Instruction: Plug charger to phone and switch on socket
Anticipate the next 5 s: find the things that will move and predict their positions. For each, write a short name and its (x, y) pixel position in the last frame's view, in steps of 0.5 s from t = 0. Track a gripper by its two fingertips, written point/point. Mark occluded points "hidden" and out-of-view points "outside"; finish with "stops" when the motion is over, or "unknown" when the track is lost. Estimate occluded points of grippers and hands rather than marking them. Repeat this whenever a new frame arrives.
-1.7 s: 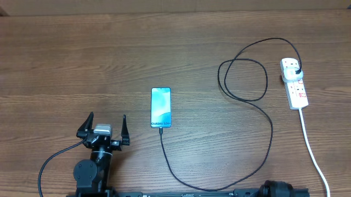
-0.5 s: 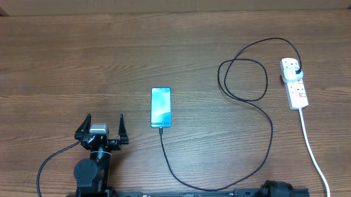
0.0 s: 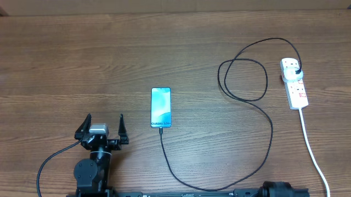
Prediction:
robot's right gripper: outside outside outside (308, 109)/(321, 110) (276, 103)/(290, 110) (267, 109)/(282, 120) (267, 109)/(282, 120) (267, 109)/(282, 120) (270, 104)/(284, 113) stops

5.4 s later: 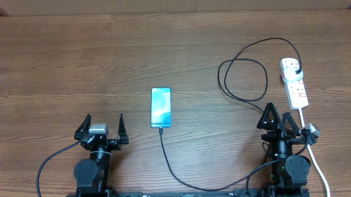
robot's right gripper: (271, 105)/(287, 113) (269, 106)/(292, 113) (261, 108)/(289, 110) (259, 109)/(288, 110) (258, 109)/(288, 110) (258, 109)/(288, 110) (256, 109)/(286, 109) (249, 111)/(278, 108) stops

